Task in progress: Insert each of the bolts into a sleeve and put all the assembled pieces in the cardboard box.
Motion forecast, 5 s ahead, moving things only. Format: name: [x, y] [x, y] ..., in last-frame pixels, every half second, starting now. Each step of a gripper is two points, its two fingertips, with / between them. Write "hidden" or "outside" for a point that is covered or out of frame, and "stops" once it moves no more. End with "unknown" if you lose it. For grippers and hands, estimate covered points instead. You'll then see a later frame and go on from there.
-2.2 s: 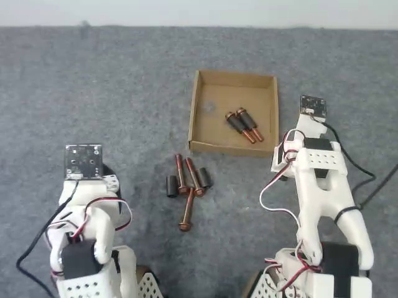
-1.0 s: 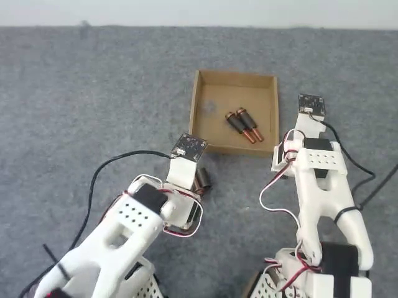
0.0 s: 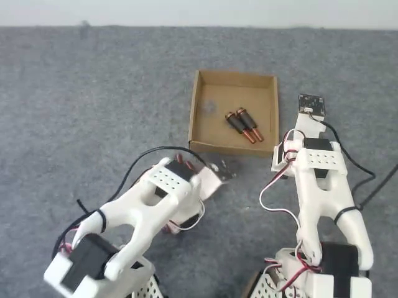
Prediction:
copper bolt: [178, 217] [169, 193] [150, 164] [138, 171] [138, 171] [138, 171] [137, 168] [136, 164] [134, 156] [132, 151] [132, 151]
left gripper: [173, 217]/[178, 223] [160, 191]/[162, 198] [138, 163]/[141, 170] [127, 168]/[132, 178] [126, 165]/[136, 176] [124, 165]/[139, 176] [124, 162]/[139, 171] [123, 158]/[137, 163] [119, 151]/[133, 152] [116, 147]/[131, 142] [118, 150]/[134, 138]

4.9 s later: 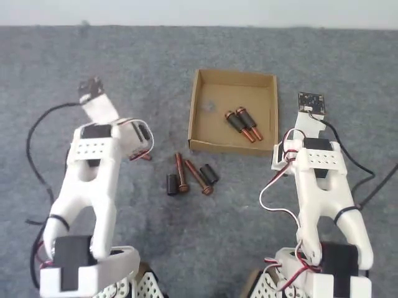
copper bolt: [132, 151] [132, 151] [132, 151] [132, 151] [131, 151] [131, 155] [138, 158] [142, 164] stops
left gripper: [118, 149]/[134, 138] [118, 153]/[134, 140] [117, 152]/[132, 140] [121, 151]/[134, 141] [122, 150]/[131, 142] [124, 150]/[131, 147] [133, 152]/[141, 151] [138, 158]/[145, 156] stops

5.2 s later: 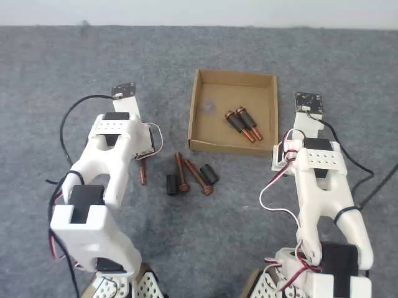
copper bolt: [142, 164] [142, 165] [142, 166] [142, 166] [142, 166] [142, 166] [142, 165] [143, 156] [142, 133] [146, 117] [156, 115]
black sleeve: hidden hidden [300, 84] [264, 78] [244, 130] [229, 143] [214, 156] [206, 164] [208, 165] [207, 163] [202, 155]
left gripper: [138, 157]/[146, 156] [138, 158]/[146, 158] [138, 159]/[146, 158] [138, 159]/[146, 158] [138, 159]/[146, 158] [138, 158]/[146, 158] [139, 158]/[146, 157] [139, 149]/[146, 148] [138, 125]/[145, 124] [141, 109]/[148, 108] [151, 110]/[159, 109]
right gripper: [296, 152]/[307, 153] [295, 126]/[307, 128] [294, 83]/[307, 85] [257, 78]/[271, 77] [238, 132]/[251, 129] [223, 145]/[236, 141] [209, 158]/[220, 153] [201, 166]/[212, 161] [202, 167]/[214, 161] [201, 166]/[213, 160] [197, 158]/[208, 152]

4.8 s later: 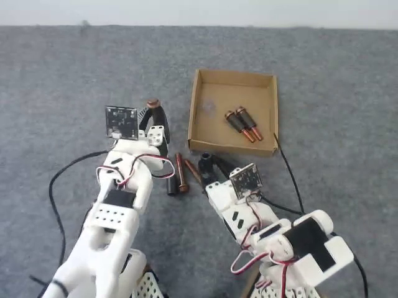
copper bolt: [155, 114] [158, 117] [159, 117] [160, 120] [170, 125] [173, 125] [175, 125] [178, 125] [164, 121] [147, 114] [148, 115]
black sleeve: [206, 160] [197, 148] [185, 145] [183, 151] [184, 154] [184, 153] [186, 152] [189, 150] [189, 148] [166, 149] [165, 148]
left gripper: [150, 109]/[157, 107] [153, 112]/[160, 111] [152, 114]/[160, 111] [153, 116]/[160, 114] [165, 122]/[173, 120] [168, 122]/[175, 120] [171, 121]/[178, 120] [173, 120]/[180, 120] [158, 116]/[166, 114] [139, 109]/[147, 106] [140, 110]/[148, 107]
right gripper: [200, 163]/[212, 157] [191, 151]/[203, 145] [180, 149]/[190, 142] [178, 155]/[188, 147] [179, 158]/[190, 150] [179, 157]/[190, 150] [181, 156]/[192, 148] [184, 154]/[195, 147] [184, 151]/[194, 144] [162, 153]/[171, 145] [161, 152]/[170, 144]

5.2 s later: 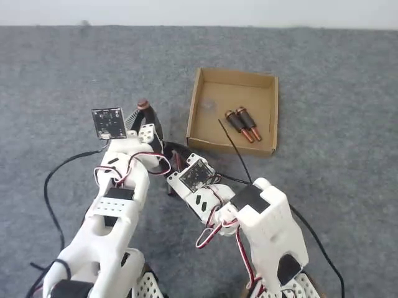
copper bolt: [148, 115] [153, 117] [184, 127] [193, 133] [193, 134] [193, 137] [192, 140] [190, 141] [192, 139] [194, 137] [194, 136]
black sleeve: [165, 148] [172, 149] [200, 158] [203, 165] [199, 169] [199, 169] [199, 168] [200, 167] [200, 166] stops
left gripper: [141, 110]/[148, 107] [147, 113]/[154, 111] [179, 123]/[187, 123] [189, 130]/[197, 130] [189, 131]/[197, 131] [188, 134]/[196, 134] [188, 137]/[195, 137] [184, 137]/[192, 137] [186, 136]/[194, 136] [189, 134]/[197, 134] [189, 133]/[197, 133]
right gripper: [160, 152]/[170, 143] [167, 154]/[177, 146] [194, 162]/[205, 154] [198, 168]/[208, 162] [194, 173]/[205, 166] [194, 173]/[205, 166] [194, 172]/[205, 165] [195, 171]/[205, 164] [195, 170]/[205, 163] stops

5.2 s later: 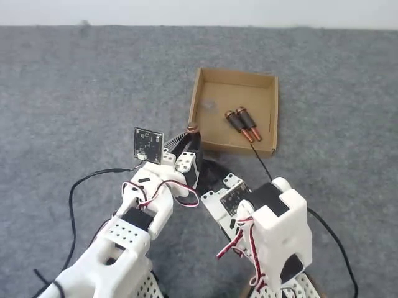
copper bolt: [194, 136] [196, 142] [199, 147] [201, 148] [204, 151] [205, 151] [213, 150] [225, 144] [231, 139] hidden hidden
black sleeve: [201, 163] [201, 157] [202, 152] [202, 152] [204, 151] [205, 151] [213, 149] [225, 144] [231, 138] hidden hidden
left gripper: [189, 133]/[197, 133] [191, 139]/[199, 139] [194, 143]/[204, 146] [194, 143]/[214, 152] [188, 141]/[210, 155] [157, 143]/[180, 147] [127, 157]/[132, 157] [113, 174]/[118, 174] stops
right gripper: [197, 167]/[207, 160] [197, 160]/[207, 154] [197, 155]/[208, 148] [198, 155]/[209, 148] [200, 153]/[211, 146] [200, 152]/[212, 146] [208, 150]/[220, 144] [220, 145]/[232, 140] [229, 136]/[242, 132] [238, 127]/[250, 123] [247, 117]/[258, 114]

